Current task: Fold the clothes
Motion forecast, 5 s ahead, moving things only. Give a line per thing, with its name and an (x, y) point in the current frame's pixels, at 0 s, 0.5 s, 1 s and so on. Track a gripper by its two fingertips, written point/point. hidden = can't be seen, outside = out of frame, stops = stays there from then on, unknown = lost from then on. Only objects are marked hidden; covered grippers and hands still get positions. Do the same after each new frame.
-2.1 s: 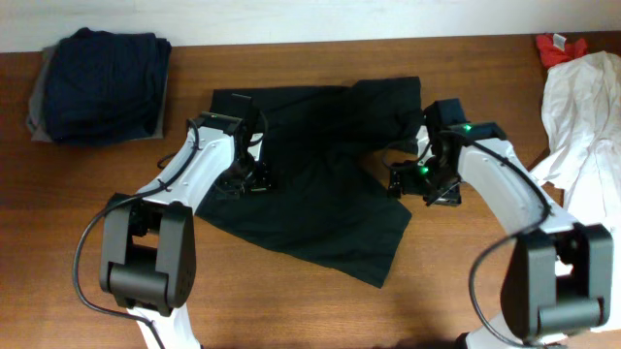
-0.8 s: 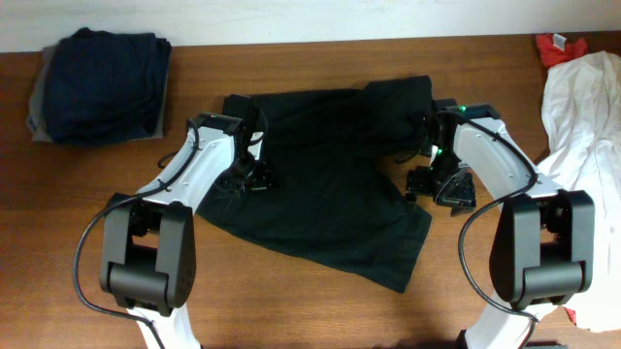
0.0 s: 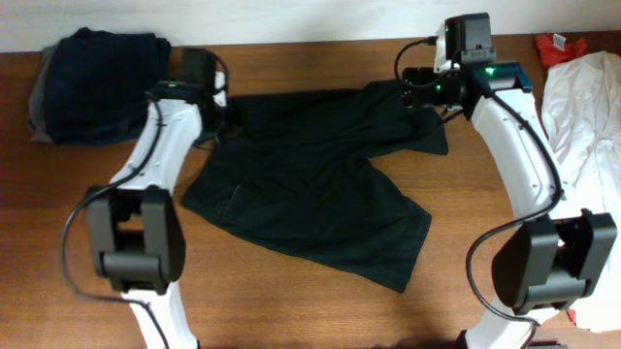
black shorts: (320, 178) (320, 178) (320, 178) (320, 178) (320, 178) (320, 178) (319, 180) (316, 187) (311, 195) (296, 204) (290, 209)
robot's left gripper: (214, 134)/(252, 125) (240, 145)/(259, 143) (237, 149)/(259, 146) (205, 133)/(248, 127) (205, 135)/(248, 129) (222, 140)/(246, 138) (235, 143)/(235, 143) (218, 137)/(218, 137) (194, 155)/(194, 155) (169, 165)/(169, 165) (161, 192)/(161, 192)
robot's right gripper: (408, 89)/(455, 88) (428, 93)/(470, 94) (409, 82)/(448, 79) (411, 99)/(434, 97) (420, 106)/(425, 106) (421, 112)/(424, 112) (430, 112)/(430, 112) (448, 122)/(448, 122) (451, 163)/(451, 163) (412, 212)/(412, 212) (414, 226)/(414, 226)

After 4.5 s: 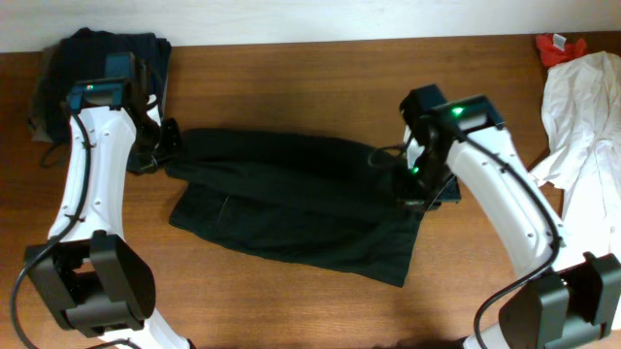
black shorts: (296, 204) (290, 209) (285, 214) (286, 216) (282, 221) (280, 223) (282, 224) (300, 227) (317, 230) stops
robot's left gripper: (169, 165)/(169, 165) (161, 192)/(161, 192) (155, 223)/(155, 223) (152, 231)/(152, 231) (132, 246)/(161, 234) (174, 210)/(175, 210) (213, 244)/(213, 244) (205, 250)/(205, 250) (208, 228)/(219, 226) (262, 255)/(266, 254) (267, 283)/(267, 283)
robot's right gripper: (412, 212)/(412, 212) (414, 226)/(414, 226) (400, 245)/(400, 244) (401, 259)/(401, 259) (382, 264)/(425, 259) (374, 231)/(401, 229) (356, 251)/(356, 251) (404, 270)/(404, 271) (418, 248)/(420, 249) (349, 258)/(351, 257) (361, 286)/(361, 286)

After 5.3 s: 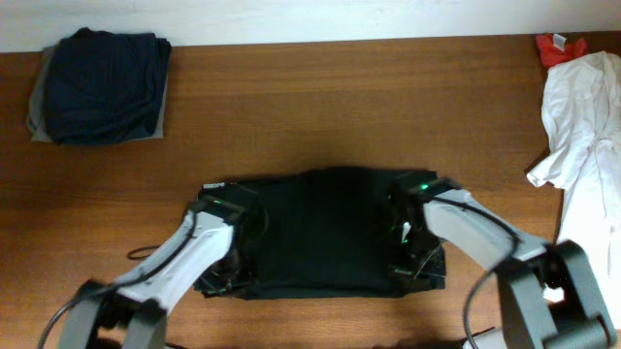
black shorts: (320, 234) (318, 234) (310, 235) (301, 236) (301, 236) (291, 233) (283, 231) (283, 231) (283, 231) (294, 231) (316, 233)
robot's left gripper: (231, 295)/(231, 295) (256, 204)/(258, 204) (229, 231)/(229, 231) (200, 187)/(200, 187) (259, 191)/(259, 191) (189, 195)/(189, 195) (201, 209)/(202, 208) (211, 269)/(211, 269) (202, 268)/(202, 268) (230, 270)/(230, 270) (216, 274)/(216, 274)
robot's right gripper: (406, 286)/(406, 286) (385, 204)/(393, 205) (411, 230)/(412, 230) (424, 182)/(424, 182) (363, 194)/(363, 194) (434, 190)/(434, 190) (390, 192)/(390, 192) (413, 237)/(413, 237) (429, 224)/(430, 224) (373, 251)/(374, 251) (412, 255)/(413, 255)

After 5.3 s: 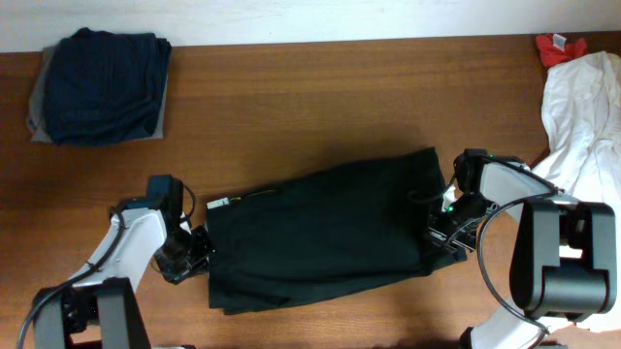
black shorts: (331, 234) (334, 234) (335, 234) (335, 233) (307, 225) (249, 209) (270, 210) (311, 215) (305, 211) (267, 206) (246, 202)
robot's left gripper: (204, 270)/(204, 270) (194, 259)/(220, 243) (202, 270)/(232, 250) (243, 264)/(244, 263) (187, 220)/(187, 220) (163, 182)/(163, 182) (234, 170)/(234, 170) (322, 196)/(322, 196) (280, 180)/(280, 180) (185, 170)/(185, 170) (150, 171)/(150, 171)
robot's right gripper: (427, 254)/(427, 254) (425, 225)/(468, 242) stops

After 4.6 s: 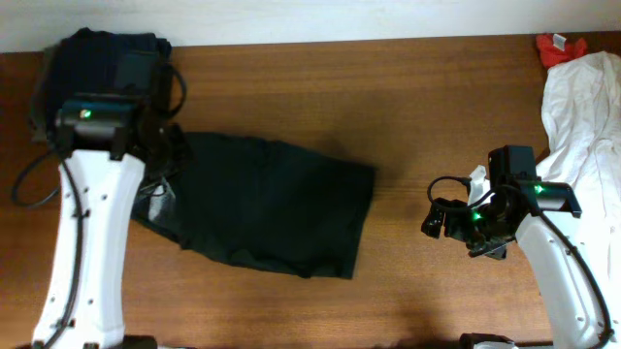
black shorts: (254, 205) (243, 201) (274, 207) (271, 207) (268, 205) (263, 195) (248, 197) (230, 202) (212, 206) (221, 206) (232, 206)
robot's left gripper: (163, 171)/(163, 171) (168, 170)/(168, 170) (269, 169)/(269, 169) (307, 188)/(307, 188) (281, 187)/(281, 187) (208, 138)/(208, 138) (155, 145)/(155, 145) (110, 170)/(110, 170) (117, 192)/(117, 192) (182, 173)/(182, 173) (229, 179)/(230, 179)

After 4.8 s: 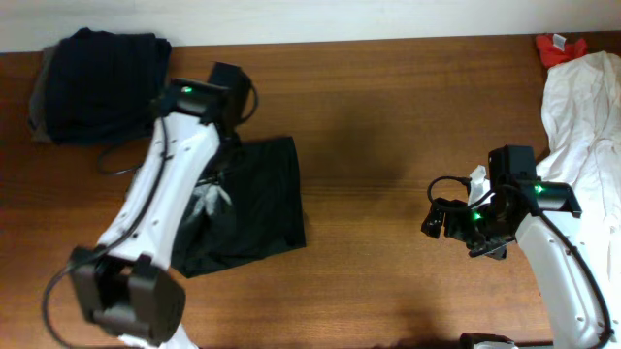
black shorts: (231, 206) (234, 206) (236, 205) (237, 205) (237, 205) (242, 205) (246, 206) (249, 206) (253, 206) (263, 212) (268, 214)
robot's left gripper: (213, 176)/(213, 176) (235, 181)/(242, 179) (236, 187)/(272, 181) (220, 161)/(265, 155) (230, 191)/(257, 187) (263, 193)/(263, 193) (294, 206)/(304, 205) (275, 187)/(301, 187) (217, 219)/(240, 217) (266, 249)/(266, 249) (253, 249)/(255, 249)

